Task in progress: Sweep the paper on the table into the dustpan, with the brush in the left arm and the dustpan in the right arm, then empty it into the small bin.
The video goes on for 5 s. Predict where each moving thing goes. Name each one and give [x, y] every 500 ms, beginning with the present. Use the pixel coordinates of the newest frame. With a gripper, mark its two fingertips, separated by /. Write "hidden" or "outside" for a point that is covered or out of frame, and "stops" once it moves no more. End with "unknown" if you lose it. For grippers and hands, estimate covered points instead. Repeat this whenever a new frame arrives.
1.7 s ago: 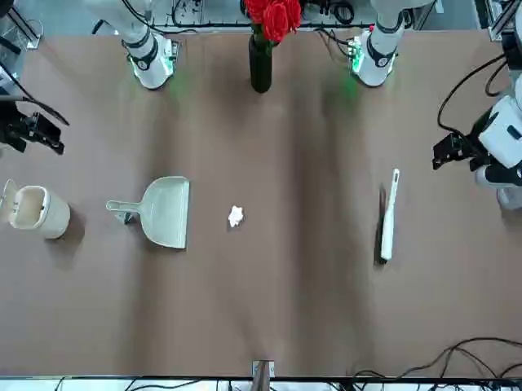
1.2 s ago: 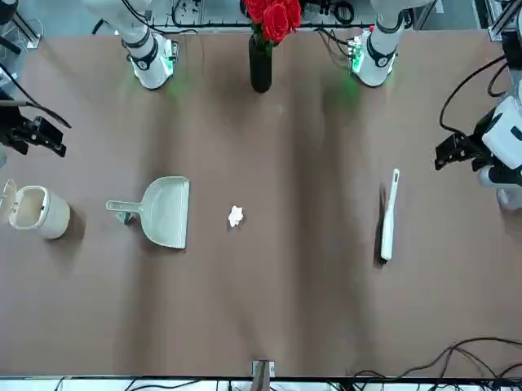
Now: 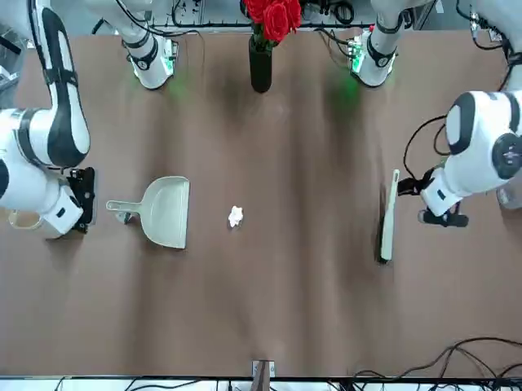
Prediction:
pale green dustpan: [160, 212] [160, 212] [160, 212] [160, 212] [160, 212] [159, 210] [160, 211] [167, 210] [185, 209] [203, 208] [212, 207]
pale hand brush with black bristles: [388, 220] [388, 220] [388, 220] [388, 220] [388, 220] [390, 224] [391, 239] [360, 228] [332, 219] [309, 213] [281, 204]
left gripper: [91, 223]/[95, 176] [108, 223]/[110, 189] [118, 219]/[120, 197] [124, 214]/[124, 202] [126, 211]/[126, 204] [126, 212]/[126, 206] [126, 215]/[126, 208] [135, 213]/[135, 205] [158, 208]/[158, 201] [179, 204]/[181, 197] [190, 199]/[191, 193]
right gripper: [398, 195]/[399, 184] [392, 191]/[401, 189] [389, 190]/[400, 192] [388, 193]/[398, 194] [389, 194]/[396, 195] [390, 196]/[397, 197] [391, 208]/[397, 209] [358, 200]/[365, 200] [331, 192]/[337, 193] [308, 187]/[315, 189] [280, 180]/[287, 181]

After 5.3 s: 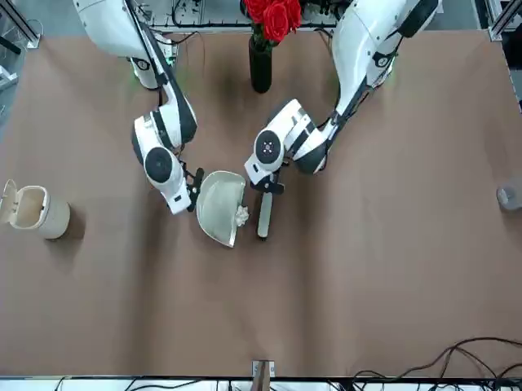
pale green dustpan: [215, 206] [221, 206] [221, 206] [218, 212] [212, 218] [205, 224] [191, 240] [158, 268] [122, 273] [101, 269] [64, 267]
pale hand brush with black bristles: [267, 201] [255, 199] [244, 191] [259, 206] [286, 218] [354, 242] [394, 233] [386, 220] stops
crumpled white paper: [241, 216] [243, 214] [228, 206] [229, 210] [222, 218] [214, 223] [201, 239] [169, 271] [135, 283] [120, 283] [79, 292]
left gripper: [194, 198]/[196, 191] [201, 196]/[204, 190] [201, 196]/[204, 190] [195, 198]/[197, 191] [184, 196]/[188, 191] [171, 199]/[175, 193] [158, 201]/[164, 196] [140, 213]/[148, 212] [119, 214]/[127, 214] [108, 210]/[117, 211] [89, 216]/[97, 220]
right gripper: [266, 178]/[272, 179] [254, 174]/[260, 175] [244, 165]/[250, 166] [257, 182]/[263, 182] [283, 193]/[290, 193] [349, 213]/[356, 213] [391, 204]/[398, 204] [384, 195]/[391, 195] [381, 193]/[389, 193] [380, 192]/[391, 192] [383, 192]/[396, 193]

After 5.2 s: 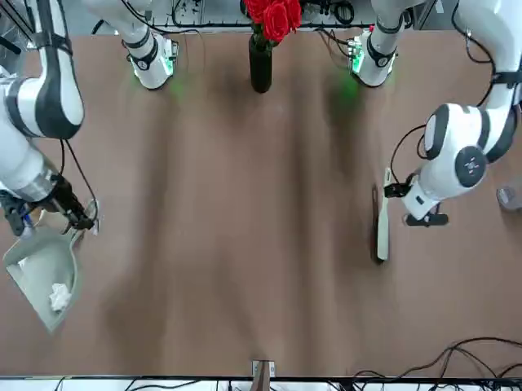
pale green dustpan: [47, 267] [52, 253] [56, 239] [60, 225] [59, 202] [55, 190] [51, 181] [51, 174] [50, 169] [44, 167] [43, 166]
crumpled white paper: [60, 296] hidden hidden hidden hidden hidden hidden hidden [38, 195] [34, 193] [33, 191]
left gripper: [81, 220]/[87, 226] [83, 215]/[90, 221] [86, 211]/[92, 216] [89, 206]/[95, 212] [85, 184]/[91, 190] [80, 175]/[85, 180] [73, 167]/[79, 172] [72, 157]/[77, 163] [68, 149]/[73, 156] [60, 144]/[65, 152] [56, 140]/[62, 147]
right gripper: [385, 192]/[399, 194] [403, 174]/[412, 172] [422, 156]/[426, 150] [440, 138]/[440, 129] [447, 135]/[445, 126] [443, 137]/[442, 128] [442, 137]/[440, 128] [438, 136]/[437, 127] stops

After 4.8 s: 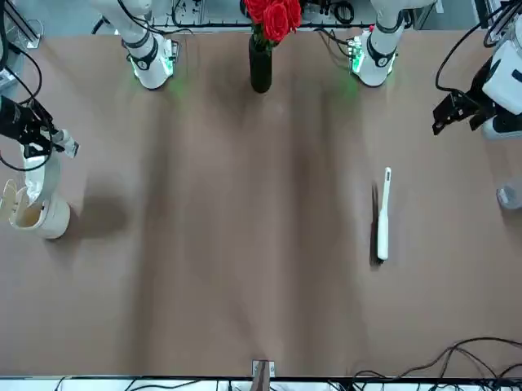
pale green dustpan: [42, 166] [43, 165] [41, 162] [39, 159] [38, 153] [39, 150] [35, 149] [36, 149] [33, 148] [29, 147] [27, 147]
crumpled white paper: [33, 191] [34, 191] [32, 188] [31, 186] [30, 183] [34, 181] [31, 179] [33, 179] [31, 178] [28, 178] [26, 177]
left gripper: [56, 142]/[62, 149] [55, 137]/[61, 144] [50, 130]/[56, 137] [45, 124]/[51, 130] [42, 119]/[48, 125] [41, 114]/[47, 120] [35, 113]/[41, 119] [34, 114]/[41, 120] [30, 114]/[36, 120] [25, 113]/[31, 120] [21, 114]/[27, 120]

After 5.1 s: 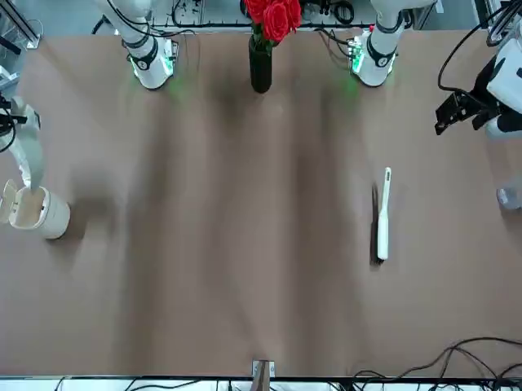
pale green dustpan: [27, 147] [29, 150] [21, 154] [20, 157] [27, 157] [29, 157] [29, 146] [20, 146] [14, 155] [25, 163] [62, 184]
crumpled white paper: [26, 177] [29, 180] [20, 186] [20, 188] [27, 186] [29, 187] [32, 175] [22, 178] [20, 212] hidden hidden
left gripper: [20, 114]/[26, 121] [23, 116]/[29, 124] [16, 121]/[22, 127] [16, 124]/[23, 130] [22, 124]/[28, 131] [24, 125]/[30, 132] [22, 112]/[28, 119] [14, 112]/[20, 119] [10, 120]/[16, 127] [23, 124]/[31, 128] [54, 134]/[65, 132]

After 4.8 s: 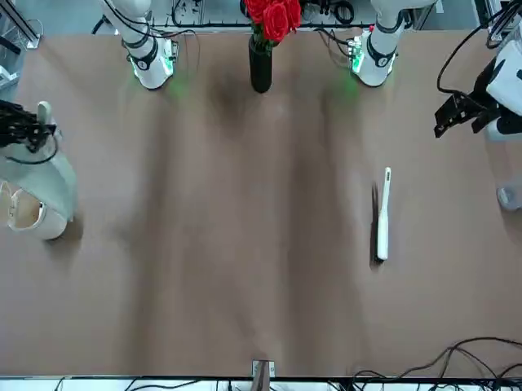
pale green dustpan: [41, 174] [95, 199] [141, 212] [151, 213] [141, 212] [140, 217] [143, 219] [147, 219] stops
left gripper: [39, 129]/[51, 129] [77, 141]/[87, 138] [106, 170]/[113, 163] [110, 197]/[112, 189] [99, 215]/[99, 207] [101, 220]/[101, 212] [106, 222]/[106, 214] [111, 226]/[111, 212] [103, 232]/[106, 206] [79, 234]/[89, 199] [54, 236]/[72, 192]
right gripper: [436, 138]/[435, 129] [435, 139]/[434, 130] [435, 141]/[434, 132] [436, 142]/[434, 133] [436, 145]/[434, 136] [435, 147]/[433, 138] [434, 150]/[432, 141] stops

